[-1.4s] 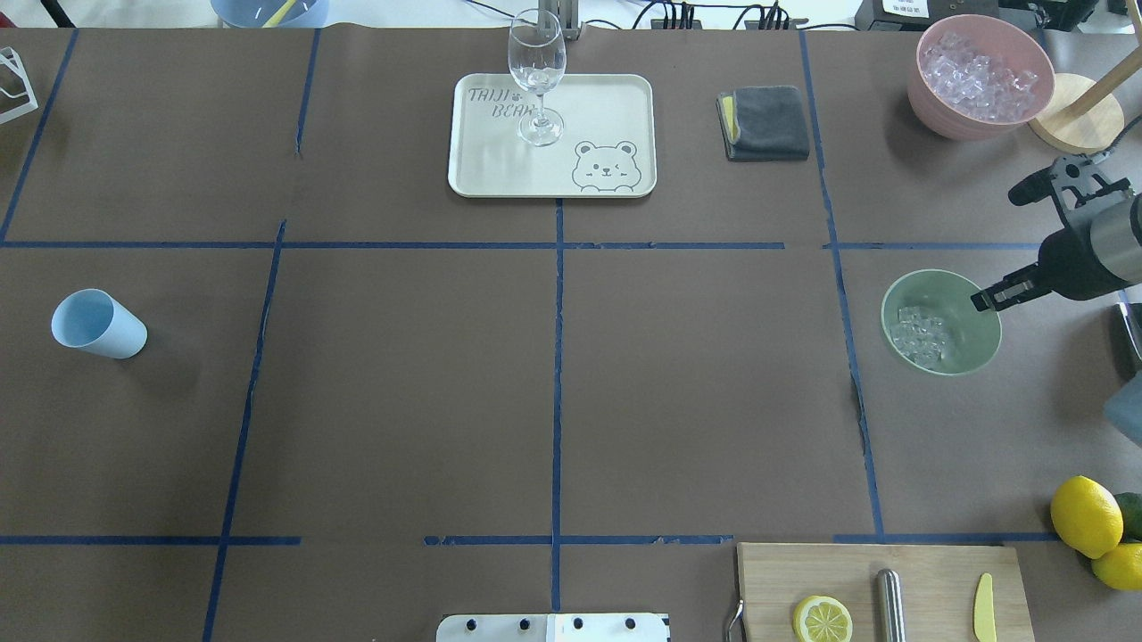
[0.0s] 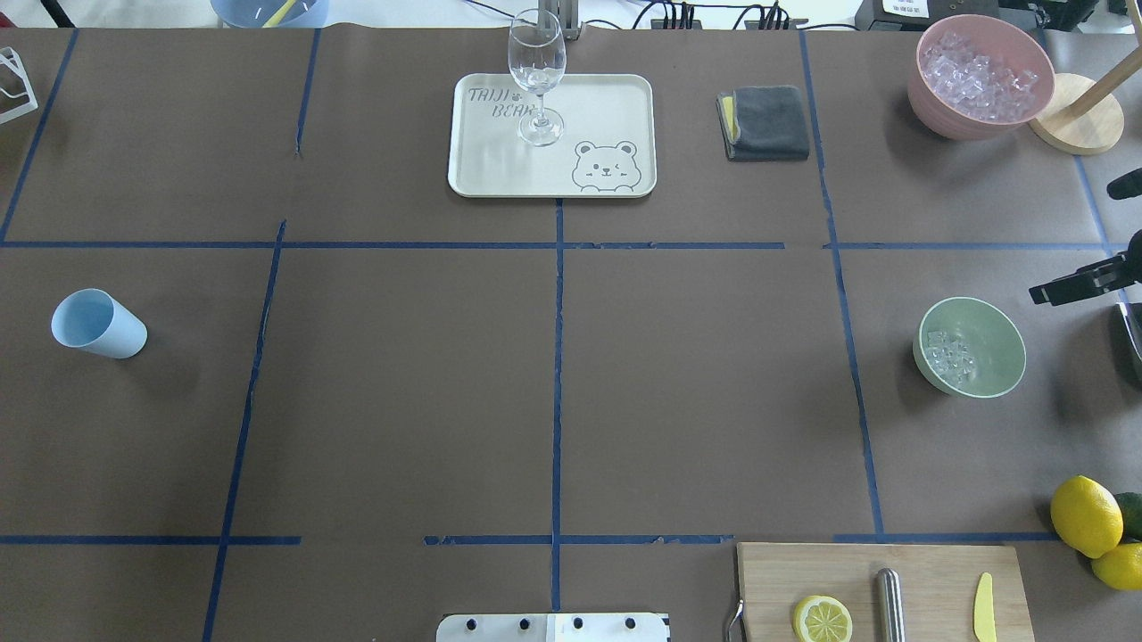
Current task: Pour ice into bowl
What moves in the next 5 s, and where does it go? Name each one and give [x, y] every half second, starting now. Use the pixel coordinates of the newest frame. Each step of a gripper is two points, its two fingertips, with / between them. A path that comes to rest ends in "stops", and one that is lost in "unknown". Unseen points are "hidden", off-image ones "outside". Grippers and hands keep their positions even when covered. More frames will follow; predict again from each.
robot's right gripper: [1031, 295]/[1077, 276] outside outside outside outside outside outside stops

